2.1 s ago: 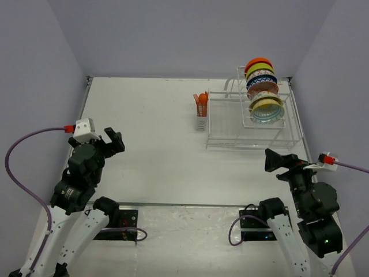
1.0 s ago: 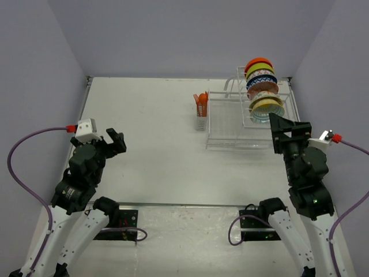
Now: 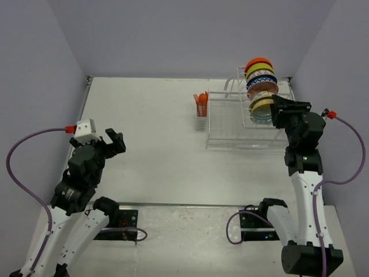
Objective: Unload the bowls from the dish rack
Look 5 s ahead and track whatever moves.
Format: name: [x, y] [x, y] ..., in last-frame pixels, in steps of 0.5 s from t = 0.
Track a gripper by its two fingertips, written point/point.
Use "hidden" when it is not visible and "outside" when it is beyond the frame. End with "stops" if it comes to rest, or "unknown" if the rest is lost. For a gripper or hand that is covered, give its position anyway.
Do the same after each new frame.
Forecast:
yellow checked bowl with teal interior: [267, 111] [267, 111] [267, 110] [268, 109] [269, 108] [272, 107] [268, 96] [205, 106] [188, 138] [185, 136] [179, 136]
robot's left gripper: [98, 138]/[120, 133] [98, 138]/[121, 133] [98, 138]/[121, 133] [99, 138]/[121, 133] [99, 138]/[122, 133] [99, 138]/[122, 133] [99, 138]/[121, 133] [97, 116]/[121, 111] [140, 120]/[158, 120] [153, 129]/[167, 126] [161, 132]/[169, 130]
robot's right gripper: [274, 95]/[272, 103] [274, 99]/[273, 103] [273, 103]/[273, 104] [275, 107]/[275, 107] [277, 106]/[277, 106] [279, 105]/[279, 105] [272, 93]/[272, 93] [204, 109]/[204, 109] [184, 148]/[184, 148] [180, 148]/[180, 148] [173, 146]/[173, 146]

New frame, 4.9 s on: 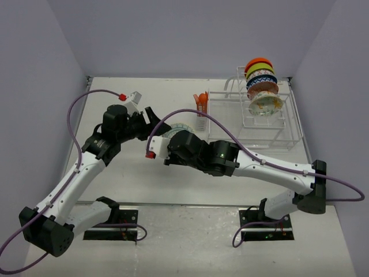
yellow checked bowl with teal interior: [179, 136] [178, 134] [160, 122] [149, 115] stops
robot's left gripper: [159, 130]/[170, 127] [165, 130]/[165, 130] [150, 126]/[150, 126] [138, 115]/[138, 115] [134, 117]/[143, 108] [108, 109]/[126, 100] [107, 134]/[128, 131] [108, 136]/[129, 134] [105, 136]/[126, 134] stops
robot's right gripper: [173, 148]/[173, 148] [169, 146]/[169, 146] [171, 149]/[180, 127] [213, 139]/[236, 124] [226, 134]/[248, 127] [259, 94]/[272, 104] [264, 97]/[264, 107] [269, 94]/[268, 102] [273, 93]/[272, 96] [272, 94]/[272, 95] [276, 98]/[276, 98]

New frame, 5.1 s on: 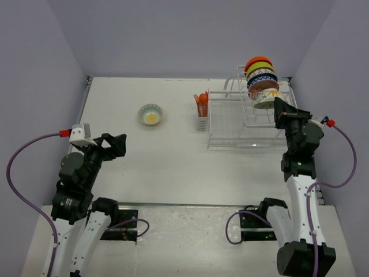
white bowl with orange flowers: [268, 99] [269, 96] [270, 91] [258, 89] [212, 125] [205, 131] [201, 131] [198, 132] [194, 135] [193, 137] [196, 139]
robot's left gripper: [103, 137]/[124, 134] [103, 137]/[124, 134] [103, 137]/[124, 134] [103, 136]/[124, 133] [108, 90]/[130, 88] [130, 105]/[148, 103] [132, 107]/[147, 100] [163, 118]/[175, 108] [169, 123]/[183, 112] [178, 133]/[191, 124] [183, 130]/[183, 130]
robot's right gripper: [277, 98]/[277, 98] [278, 96]/[278, 97] [277, 95]/[277, 95] [264, 83]/[264, 83] [210, 118]/[210, 118] [201, 126]/[201, 126] [198, 126]/[198, 126] [195, 128]/[195, 128] [190, 133]/[190, 133] [188, 134]/[188, 134] [188, 137]/[188, 137]

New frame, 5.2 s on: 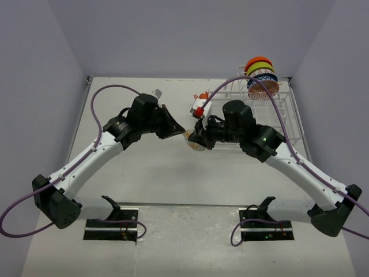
white bowl with orange flowers: [197, 140] [198, 142] [198, 155] [192, 181] [178, 187] [165, 183] [168, 177] [168, 180] [166, 175] [164, 163] [162, 150]
robot's left gripper: [184, 131]/[184, 131] [186, 137]/[190, 135] [190, 141]/[190, 141] [187, 146]/[187, 146] [147, 128]/[147, 128] [117, 128]/[117, 128] [97, 140]/[120, 134] [97, 140]/[120, 135] [97, 140]/[120, 135] [96, 140]/[119, 135] [94, 141]/[117, 135]
robot's right gripper: [189, 137]/[189, 137] [189, 138]/[189, 138] [186, 141]/[186, 141] [186, 137]/[186, 137] [196, 147]/[197, 147] [190, 163]/[202, 155] [173, 178]/[187, 170] [175, 171]/[181, 169] [174, 173]/[174, 173] [176, 158]/[176, 158] [172, 136]/[172, 136]

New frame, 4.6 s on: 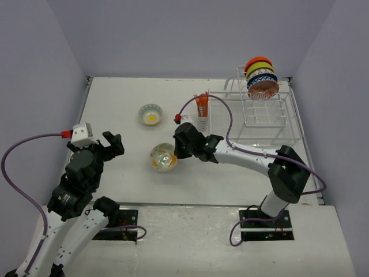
white bowl with orange flowers: [164, 158] [161, 148] [159, 141] [158, 144] stops
robot's right gripper: [176, 152]/[176, 152] [172, 138]/[172, 138] [171, 139]/[171, 139] [170, 143]/[170, 143] [164, 143]/[175, 144] [176, 106]/[196, 101] [258, 87]/[268, 100] [263, 83]/[265, 93] [264, 79]/[264, 82] [264, 80]/[264, 81] [265, 83]/[265, 83]

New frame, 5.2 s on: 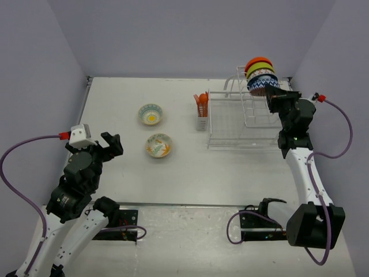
blue zigzag bowl with red interior: [264, 86] [264, 83] [225, 77] [187, 119] hidden hidden hidden hidden hidden [179, 150] [176, 153]
robot's left gripper: [95, 141]/[117, 135] [94, 141]/[116, 135] [88, 143]/[110, 135] [77, 148]/[98, 137] stops
robot's right gripper: [267, 85]/[267, 85] [269, 80]/[269, 80] [230, 79]/[230, 79] [182, 124]/[182, 124] [179, 141]/[179, 141] [178, 149]/[178, 149] [178, 150]/[178, 150] [178, 152]/[178, 152] [175, 157]/[175, 157] [173, 162]/[173, 162] [172, 166]/[172, 166]

